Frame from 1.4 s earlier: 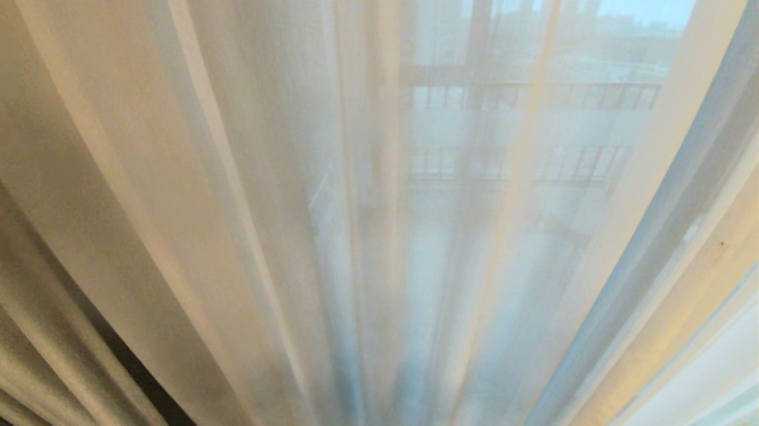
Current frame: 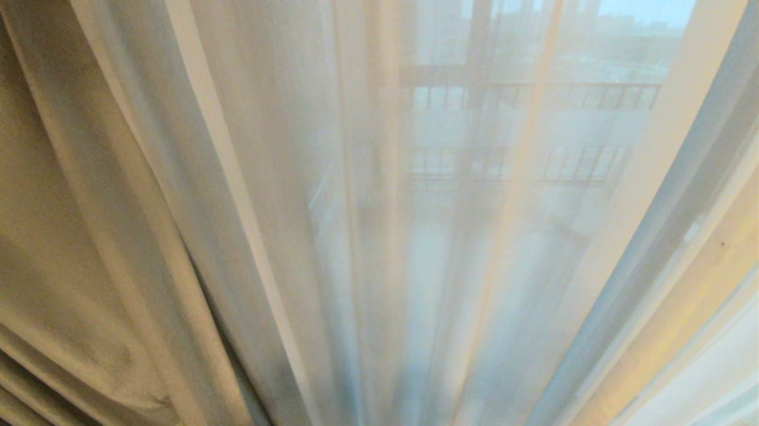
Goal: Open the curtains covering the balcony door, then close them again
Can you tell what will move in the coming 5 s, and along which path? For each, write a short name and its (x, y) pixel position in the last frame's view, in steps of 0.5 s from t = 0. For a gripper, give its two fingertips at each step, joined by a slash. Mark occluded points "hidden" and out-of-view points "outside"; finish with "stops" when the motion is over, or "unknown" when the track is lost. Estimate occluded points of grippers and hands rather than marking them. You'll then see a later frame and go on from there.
beige blackout curtain: (90, 253) (108, 242) (123, 236) (140, 231) (155, 226) (165, 222) (102, 279) (52, 354) (43, 372) (52, 358) (61, 347)

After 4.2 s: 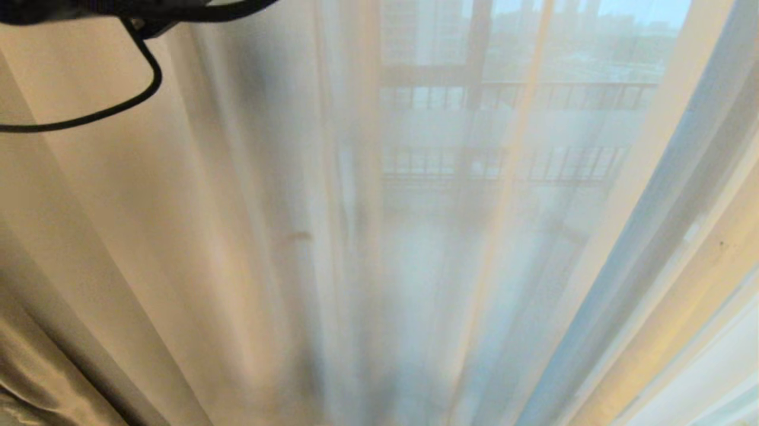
beige blackout curtain: (43, 373) (57, 350) (64, 346) (60, 350) (57, 353) (57, 353) (57, 352) (58, 349) (61, 345) (63, 340) (64, 338)
left gripper: outside (166, 41)/(180, 77) outside outside outside (34, 386)/(42, 399) outside outside outside outside outside

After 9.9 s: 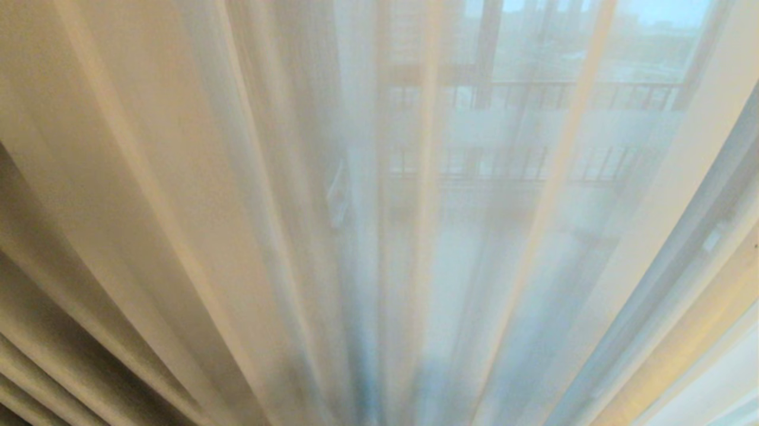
beige blackout curtain: (64, 338) (66, 332) (68, 330) (70, 329) (73, 319) (92, 260) (100, 254) (115, 242) (126, 234) (135, 231) (146, 228)

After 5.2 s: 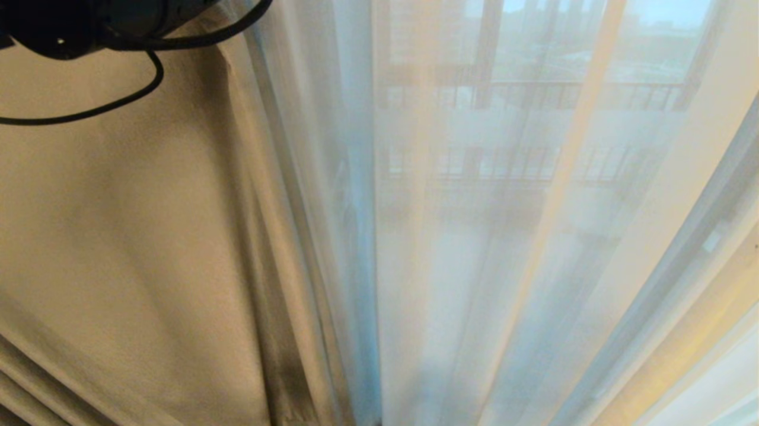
beige blackout curtain: (151, 226) (164, 220) (155, 226) (144, 232) (126, 233) (113, 234) (123, 231) (160, 220) (206, 211) (235, 207) (269, 204)
beige blackout curtain: hidden hidden hidden hidden hidden hidden hidden hidden (752, 420) (745, 414) (739, 409)
left gripper: outside outside outside outside outside (143, 22)/(146, 31) (109, 89)/(112, 97) (84, 140)/(87, 148) outside outside outside

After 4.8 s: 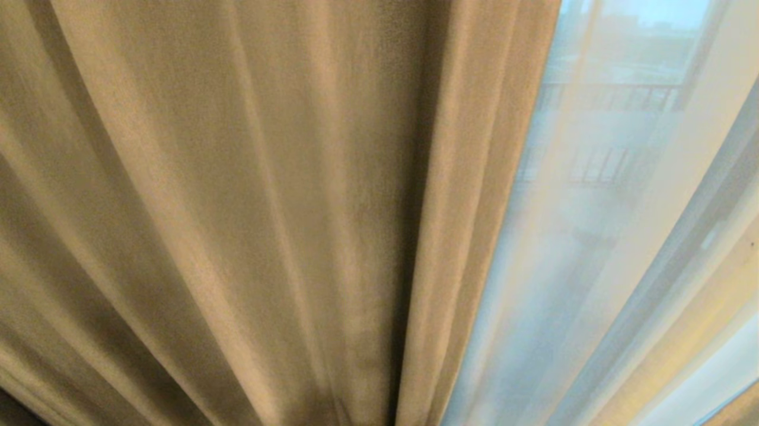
beige blackout curtain: (253, 205) (293, 202) (330, 202) (348, 204) (356, 205) (351, 204) (342, 203) (311, 202) (267, 206) (232, 210) (221, 211)
beige blackout curtain: (741, 411) (737, 407) (732, 402) (722, 389) (711, 369) (702, 350) (695, 328) (677, 271) (643, 232) (610, 219) (599, 217)

